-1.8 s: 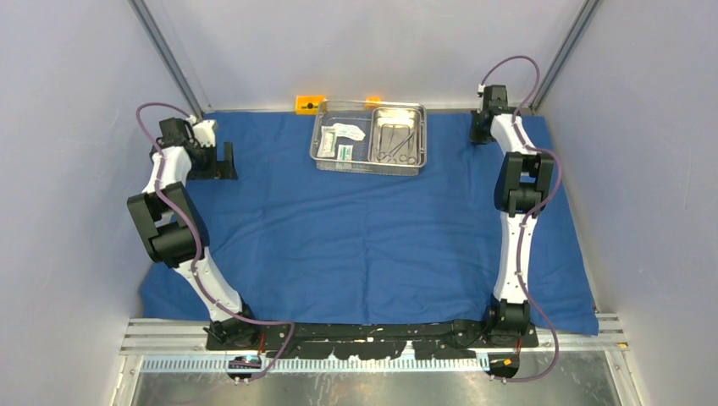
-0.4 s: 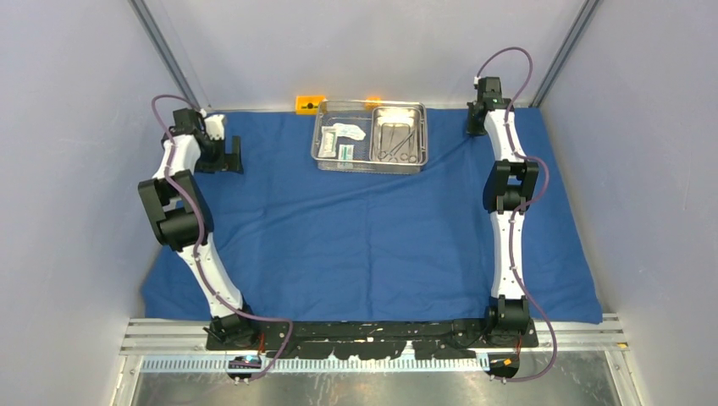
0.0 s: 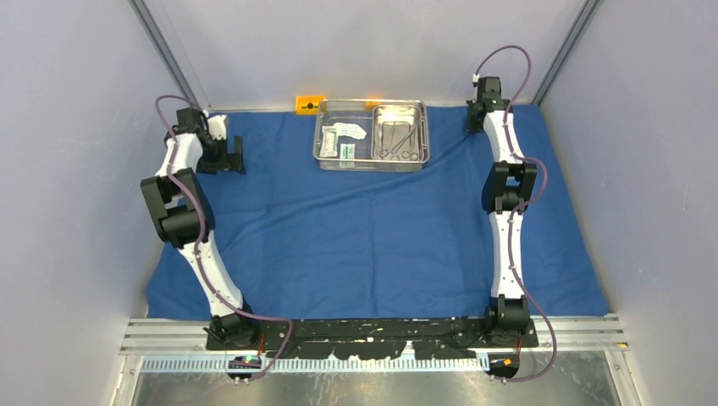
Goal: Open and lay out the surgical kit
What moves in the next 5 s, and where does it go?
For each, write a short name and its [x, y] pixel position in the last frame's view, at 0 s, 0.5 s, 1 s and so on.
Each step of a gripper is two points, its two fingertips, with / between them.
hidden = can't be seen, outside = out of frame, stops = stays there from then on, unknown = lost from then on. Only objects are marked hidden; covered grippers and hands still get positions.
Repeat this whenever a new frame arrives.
robot's left gripper: [217, 173]/[245, 172] [217, 174]/[245, 172] [211, 177]/[240, 179] [212, 209]/[240, 215] [205, 213]/[233, 218] [198, 211]/[227, 216] [212, 179]/[240, 185] [254, 134]/[279, 137] [255, 143]/[273, 146] [261, 147]/[261, 147] [226, 158]/[226, 158]
robot's right gripper: [473, 131]/[473, 131] [473, 131]/[473, 131] [480, 142]/[499, 143] [509, 201]/[530, 201] [513, 248]/[532, 244] [531, 277]/[551, 273] [530, 283]/[549, 279] [490, 166]/[509, 162] [460, 144]/[476, 143] [462, 149]/[477, 147] [468, 171]/[486, 167]

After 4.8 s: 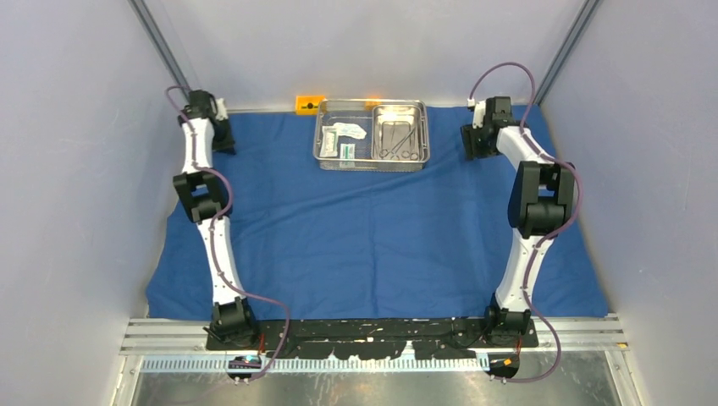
robot's left gripper: [235, 154]/[235, 154] [225, 159]/[236, 155] [227, 167]/[243, 162] [234, 162]/[251, 160] [236, 162]/[255, 160] [230, 164]/[251, 165] [238, 181]/[256, 187] [267, 194]/[280, 208] [253, 239]/[262, 254] [242, 245]/[247, 260] [247, 232]/[256, 250]
robot's right gripper: [467, 159]/[484, 156] [465, 204]/[483, 199] [478, 225]/[478, 225] [474, 215]/[487, 212] [468, 188]/[480, 186] [479, 210]/[488, 207] [484, 218]/[488, 216] [487, 227]/[497, 222] [494, 199]/[512, 195] [490, 184]/[507, 181] [499, 194]/[518, 190]

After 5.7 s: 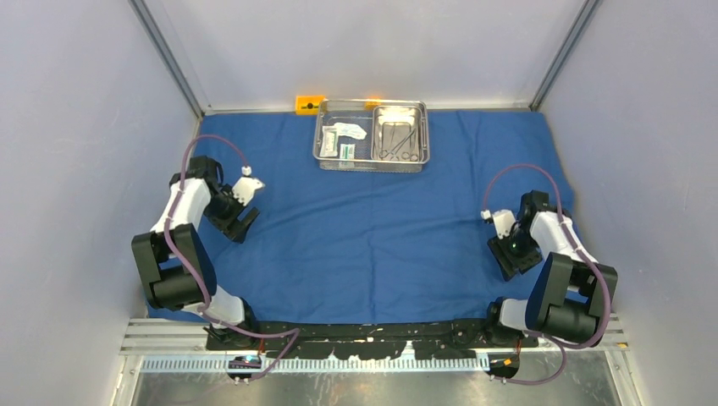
robot's left gripper: [225, 225]/[243, 241] [221, 224]/[238, 240] [221, 214]/[243, 226] [218, 215]/[239, 225] [214, 214]/[236, 225] [213, 213]/[234, 225] [213, 216]/[234, 227] [232, 167]/[254, 172] [262, 148]/[282, 152] [256, 149]/[275, 153] [253, 147]/[270, 151]
robot's right gripper: [506, 279]/[519, 272] [513, 292]/[526, 284] [511, 248]/[534, 246] [518, 251]/[540, 250] [529, 267]/[549, 263] [538, 290]/[555, 282] [539, 272]/[557, 266] [500, 207]/[517, 204] [418, 201]/[429, 191] [387, 250]/[392, 237] [390, 257]/[393, 244]

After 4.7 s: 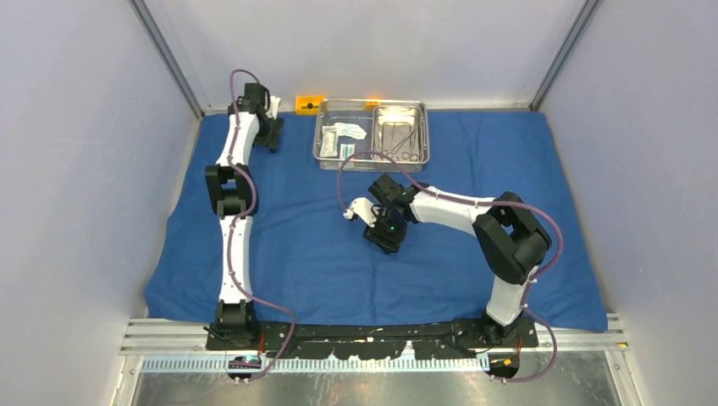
robot's left gripper: [254, 147]/[272, 151] [252, 147]/[268, 151] [251, 148]/[266, 151] [253, 154]/[273, 157] [277, 154]/[295, 158] [277, 150]/[292, 154] [274, 146]/[287, 150] [273, 144]/[285, 147] [261, 145]/[285, 151] [248, 169]/[272, 181] [217, 225]/[239, 240]
robot's right gripper: [386, 252]/[391, 239] [392, 265]/[394, 251] [398, 276]/[399, 261] [362, 254]/[365, 240] [355, 265]/[358, 253] [354, 273]/[356, 262] [354, 281]/[355, 270] [356, 284]/[357, 274] [389, 247]/[394, 232] [465, 250]/[475, 240] [481, 276]/[489, 266]

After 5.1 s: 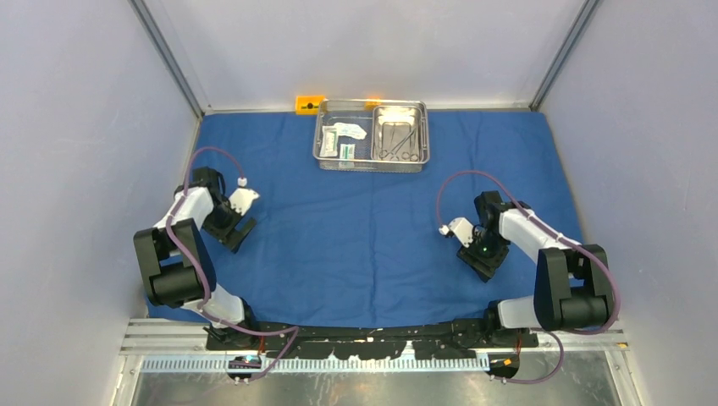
robot's left gripper: [215, 235]/[236, 250] [213, 245]/[233, 263] [213, 231]/[234, 247] [217, 224]/[239, 238] [212, 224]/[234, 239] [211, 224]/[233, 240] [212, 216]/[234, 231] [215, 217]/[237, 231] [216, 216]/[238, 228] [209, 232]/[230, 246] [203, 237]/[224, 253]
robot's right gripper: [484, 280]/[491, 269] [491, 283]/[496, 271] [469, 247]/[478, 237] [467, 248]/[475, 239] [472, 257]/[477, 247] [470, 273]/[475, 262] [462, 184]/[475, 178] [475, 172]/[487, 169] [494, 178]/[508, 175] [488, 214]/[503, 209] [492, 272]/[504, 264]

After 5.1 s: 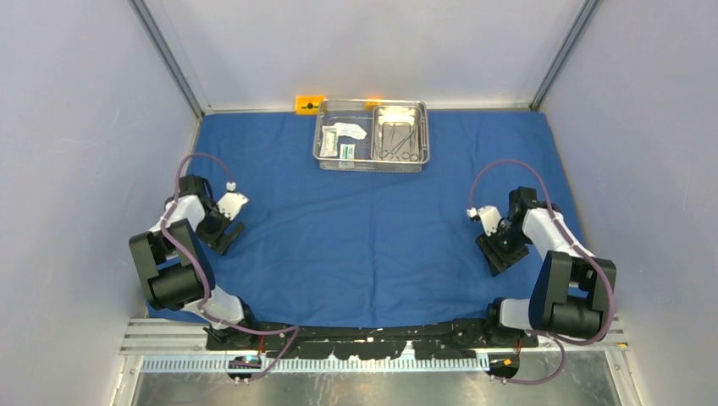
metal basket with instrument tray: [371, 136] [371, 136] [371, 136] [371, 136] [371, 136] [371, 136] [371, 136] [371, 136] [353, 140] [330, 145] [311, 149]
white pouch: [350, 130] [350, 130] [350, 130] [350, 130] [350, 131] [351, 133] [351, 135] [351, 135] [334, 138] [313, 142] [295, 146]
green and white packet: [347, 155] [347, 155] [347, 155] [347, 155] [347, 155] [348, 156] [348, 156] [348, 156] [331, 160] [311, 165] [294, 169]
robot's left gripper: [202, 237]/[224, 253] [216, 180]/[244, 191] [318, 111]/[339, 123] [328, 131]/[343, 137] [333, 138]/[345, 142] [338, 140]/[339, 140] [336, 139]/[345, 143] [326, 112]/[341, 119] [311, 134]/[326, 138] [305, 141]/[313, 142] [252, 151]/[255, 151]
robot's right gripper: [493, 273]/[505, 265] [466, 195]/[483, 186] [433, 159]/[451, 152] [436, 175]/[453, 169] [437, 176]/[452, 170] [435, 178]/[450, 172] [432, 162]/[447, 157] [430, 162]/[444, 158] [430, 167]/[444, 163] stops

